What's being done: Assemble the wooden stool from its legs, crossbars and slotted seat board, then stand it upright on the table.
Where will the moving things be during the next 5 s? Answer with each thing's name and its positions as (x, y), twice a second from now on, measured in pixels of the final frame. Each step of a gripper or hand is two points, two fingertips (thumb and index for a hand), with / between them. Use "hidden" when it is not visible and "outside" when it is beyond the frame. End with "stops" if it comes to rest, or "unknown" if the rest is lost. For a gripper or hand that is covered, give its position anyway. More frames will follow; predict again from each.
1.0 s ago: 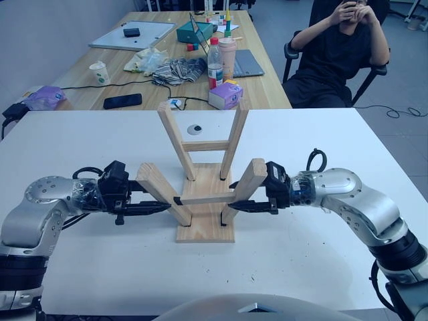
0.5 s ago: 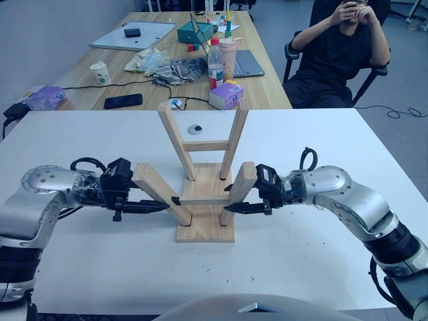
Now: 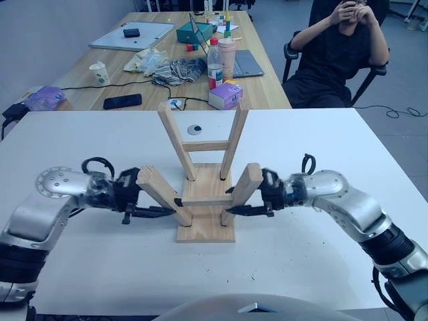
wooden stool: (204, 179) (207, 193) (210, 191) (219, 185) (220, 180) (221, 174) (221, 170) (219, 171) (217, 172) (221, 153) (226, 97)
left gripper: (177, 211)/(171, 194) (167, 251)/(168, 229) (175, 181)/(165, 163) (195, 220)/(193, 196) (194, 204)/(191, 188) (193, 189)/(189, 181) (187, 180)/(182, 176) (162, 195)/(157, 184) (166, 204)/(161, 190) (175, 175)/(171, 167) (173, 83)/(170, 89)
right gripper: (225, 210)/(225, 192) (264, 239)/(270, 217) (230, 230)/(241, 213) (243, 191)/(245, 181) (248, 185)/(251, 178) (252, 179)/(256, 175) (260, 178)/(264, 175) (282, 197)/(285, 186) (270, 210)/(274, 193) (260, 184)/(265, 175) (272, 89)/(275, 96)
human hand on the right: (359, 10)/(355, 6) (363, 7)/(360, 3) (362, 7)/(358, 3) (361, 6)/(358, 3) (362, 6)/(358, 2) (363, 5)/(359, 2) (363, 5)/(359, 1) (362, 5)/(358, 2) (361, 6)/(358, 3) (363, 5)/(359, 2) (367, 2)/(363, 0)

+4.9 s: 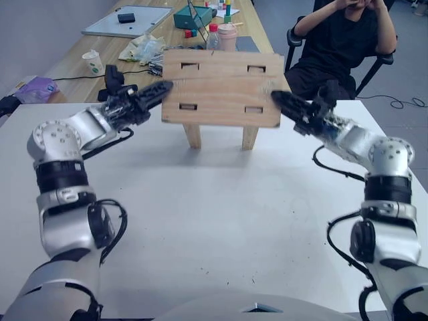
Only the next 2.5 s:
wooden stool: (224, 98) (232, 96) stops
left gripper: (173, 84)/(170, 88) (174, 78)/(172, 96) (136, 96)/(129, 93) (158, 111)/(139, 114) (167, 118)/(143, 123) (167, 118)/(143, 123)
right gripper: (271, 94)/(274, 98) (279, 69)/(280, 92) (334, 96)/(332, 117) (295, 122)/(309, 131) (275, 133)/(297, 137) (271, 134)/(293, 138)
human hand on the left: (356, 1)/(359, 0) (356, 3)/(360, 0) (349, 3)/(353, 0) (267, 24)/(266, 26) (235, 32)/(231, 36) (235, 32)/(231, 36)
human hand on the right: (368, 1)/(364, 0) (365, 3)/(361, 1) (356, 5)/(350, 2) (315, 42)/(305, 38) (297, 62)/(286, 60) (294, 67)/(285, 66)

